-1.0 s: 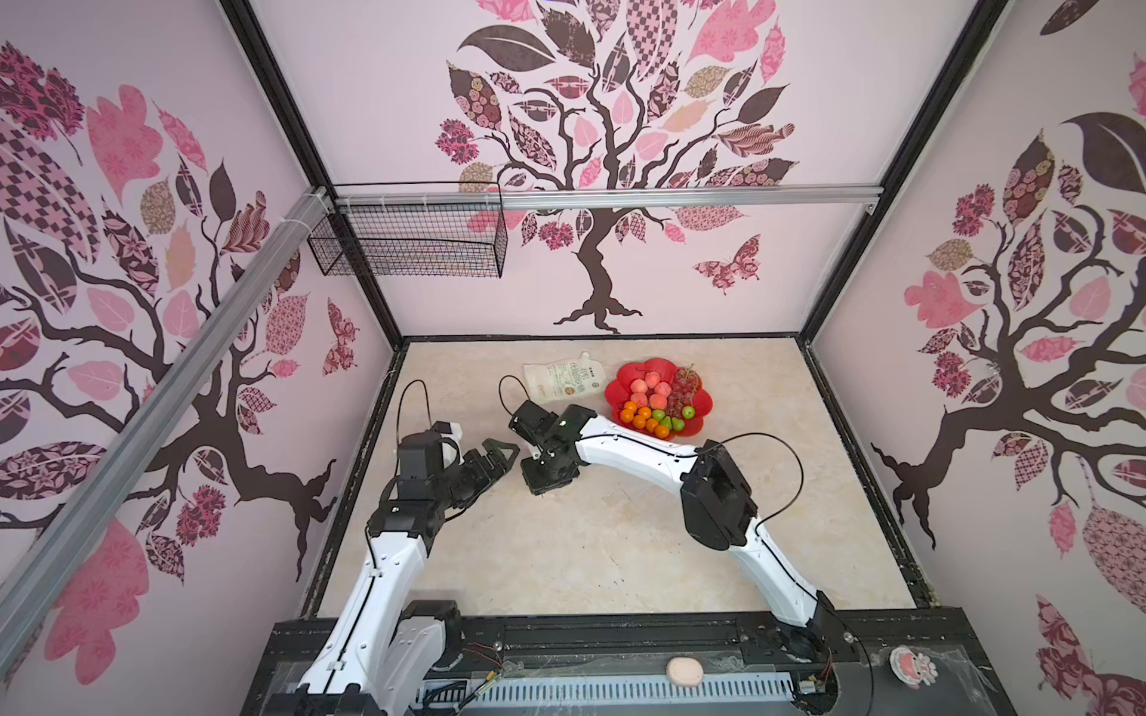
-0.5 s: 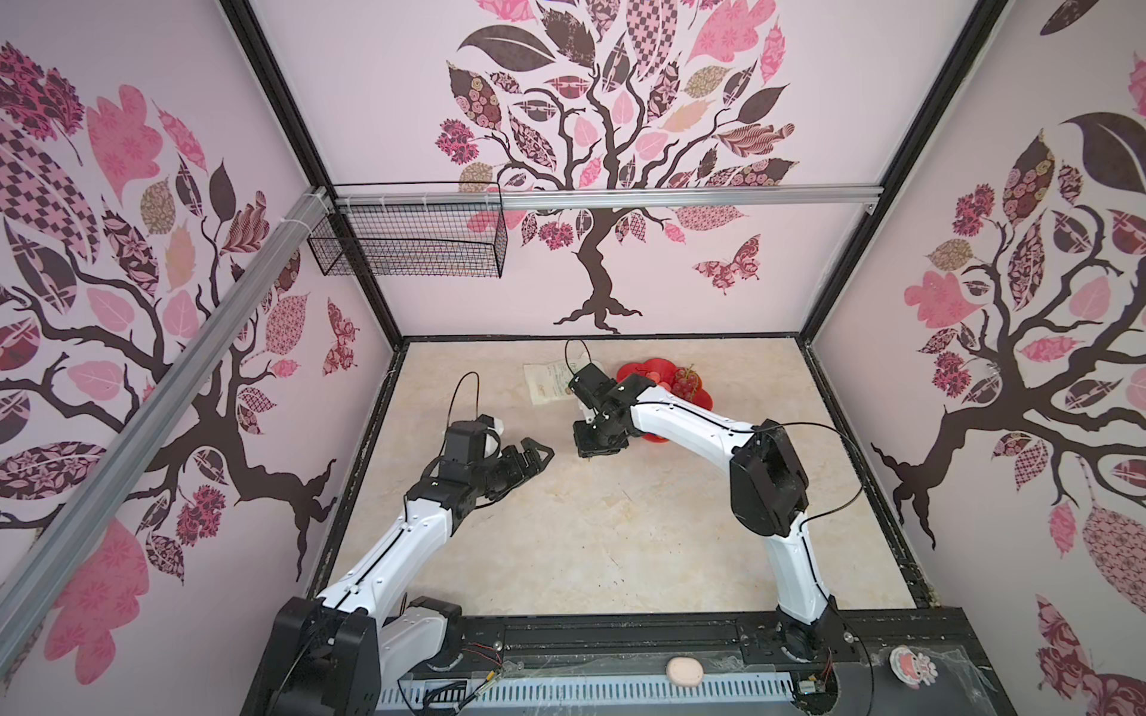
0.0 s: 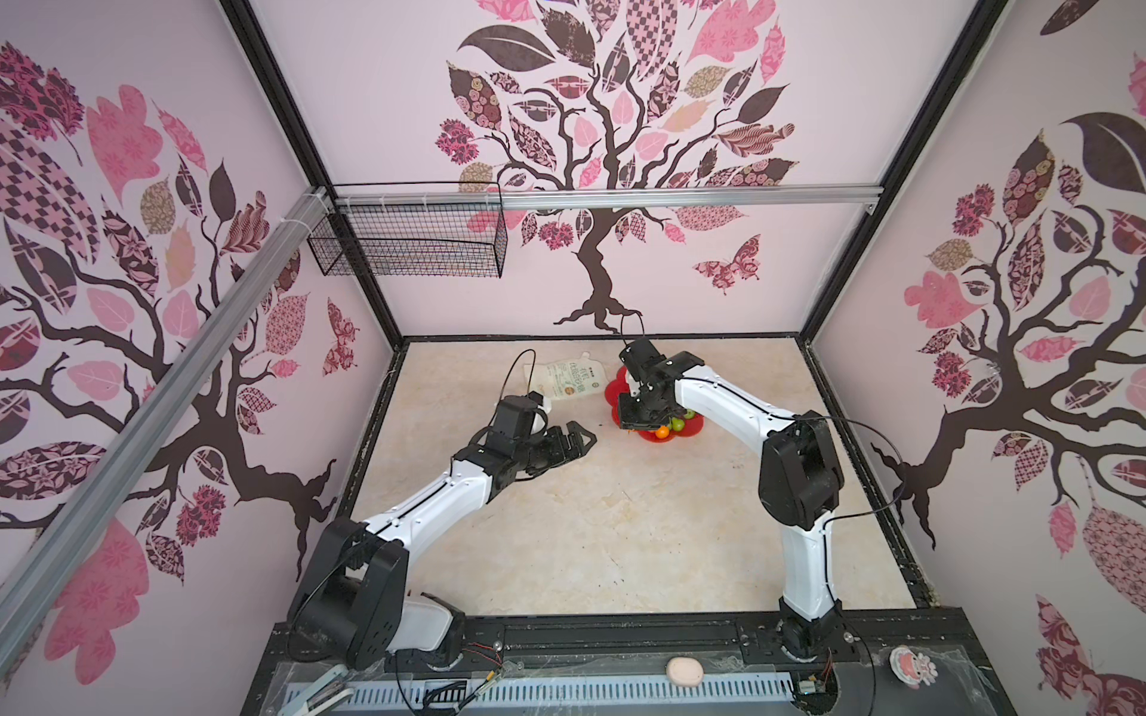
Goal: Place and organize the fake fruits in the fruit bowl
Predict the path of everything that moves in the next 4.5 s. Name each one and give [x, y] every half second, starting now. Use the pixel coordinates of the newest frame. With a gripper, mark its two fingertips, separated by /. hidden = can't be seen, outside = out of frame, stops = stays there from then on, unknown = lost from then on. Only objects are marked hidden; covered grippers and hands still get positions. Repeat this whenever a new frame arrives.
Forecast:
robot's left gripper: [563, 454]/[595, 439] [585, 447]/[618, 434] [585, 447]/[618, 434] [585, 447]/[618, 434] [580, 442]/[614, 431] [531, 413]/[573, 411] [457, 429]/[508, 423] [431, 441]/[481, 431] stops
robot's right gripper: [622, 426]/[635, 426] [643, 419]/[656, 420] [641, 421]/[654, 423] [641, 429]/[655, 431] [639, 415]/[657, 417] [667, 401]/[698, 404] [712, 409]/[758, 416] [757, 424]/[802, 441] [741, 420]/[785, 431] [740, 424]/[782, 432]

